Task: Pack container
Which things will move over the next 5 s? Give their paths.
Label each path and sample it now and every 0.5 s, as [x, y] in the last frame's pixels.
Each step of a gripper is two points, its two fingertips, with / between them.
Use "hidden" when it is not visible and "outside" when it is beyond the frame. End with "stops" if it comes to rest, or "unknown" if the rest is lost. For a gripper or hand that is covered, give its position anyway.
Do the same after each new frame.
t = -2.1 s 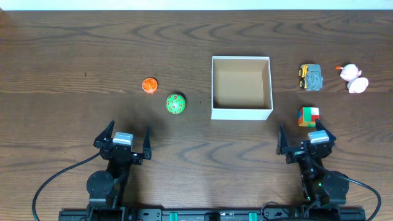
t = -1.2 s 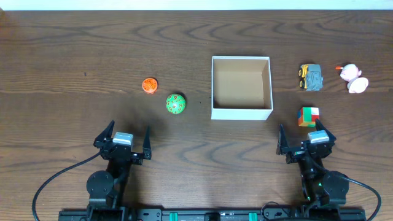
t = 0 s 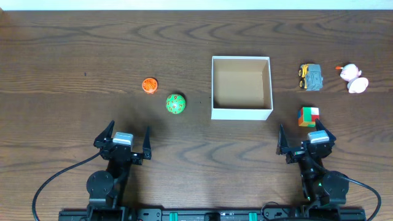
robot's right gripper: [281, 125]/[315, 120] [281, 125]/[315, 120] [281, 125]/[315, 120] [278, 125]/[311, 119] [303, 110]/[345, 105] [322, 63]/[362, 61] [315, 78]/[348, 78] [310, 94]/[341, 97] [297, 108]/[327, 111] [300, 109]/[329, 114] [298, 109]/[321, 113]

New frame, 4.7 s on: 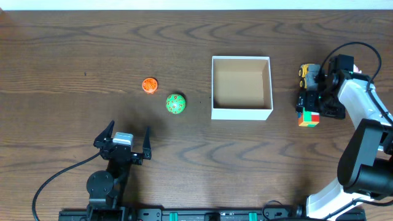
multicolored puzzle cube: [308, 117] [309, 117] [310, 118] [310, 118] [304, 89] [276, 59] [248, 64] [249, 75] [247, 79] stops
robot's right gripper: [298, 109]/[326, 114] [300, 109]/[318, 113] [305, 111]/[318, 113] [305, 111]/[318, 114] [305, 83]/[319, 86] [256, 47]/[271, 46] [240, 60]/[254, 60] [240, 71]/[255, 71] [245, 71]/[262, 72] [246, 50]/[272, 51] [302, 45]/[337, 43]

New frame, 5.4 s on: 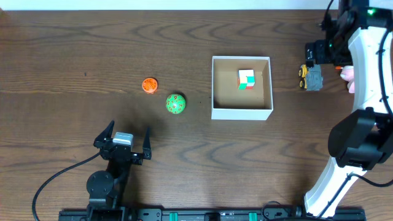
gray and yellow toy truck: [311, 77] [311, 77] [311, 77] [311, 77] [312, 77] [313, 76] [312, 75] [306, 67] [279, 44] [253, 63] [239, 78]
robot's right gripper: [307, 65]/[339, 64] [308, 81]/[338, 80] [306, 81]/[335, 80] [302, 82]/[329, 82] [306, 81]/[324, 80] [307, 79]/[322, 79] [308, 78]/[321, 78] [305, 67]/[318, 67] [261, 47]/[275, 43] [234, 69]/[246, 62] [235, 82]/[247, 74]

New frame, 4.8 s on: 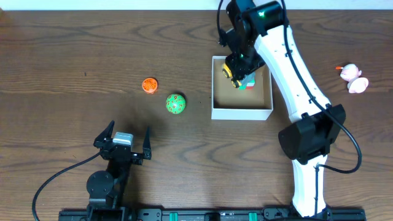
gray and yellow toy truck: [239, 73] [238, 83] [240, 93] [241, 98] stops
pink and white toy duck: [354, 79] [354, 79] [354, 79] [354, 79] [354, 79] [354, 79] [354, 79] [354, 79] [353, 79] [351, 79] [340, 63]
robot's right gripper: [236, 78]/[248, 69] [234, 89]/[246, 80] [233, 92]/[246, 83] [229, 82]/[254, 70] [300, 32]/[335, 32] [350, 58]/[382, 67] [351, 73]/[380, 82] [348, 76]/[376, 85] [345, 82]/[368, 89] [355, 84]/[360, 86] [345, 68]/[351, 70]

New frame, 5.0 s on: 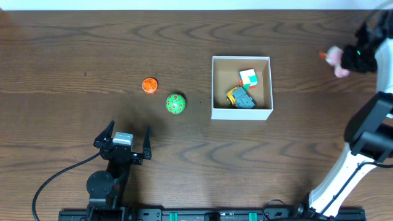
pink and white toy duck: [339, 61] [276, 39] [250, 54] [245, 70] [247, 76] [250, 80] stops
robot's right gripper: [342, 65]/[348, 66] [282, 43]/[288, 42] [253, 58]/[260, 56] [250, 71]/[259, 68] [250, 72]/[263, 67] [247, 67]/[267, 61] [274, 35]/[308, 35] [313, 62]/[345, 70] [306, 73]/[337, 81] stops

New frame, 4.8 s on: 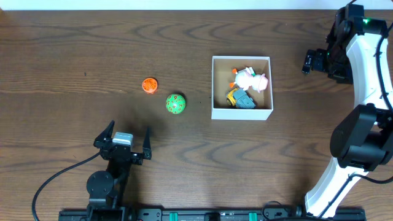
robot's left gripper: [115, 122]/[147, 127] [129, 123]/[159, 132] [125, 115]/[156, 122] [136, 104]/[167, 109] [148, 99]/[178, 104] [154, 106]/[182, 111] [159, 95]/[187, 100] [161, 101]/[188, 106] [161, 102]/[187, 107] [162, 101]/[188, 106] [165, 100]/[186, 104]

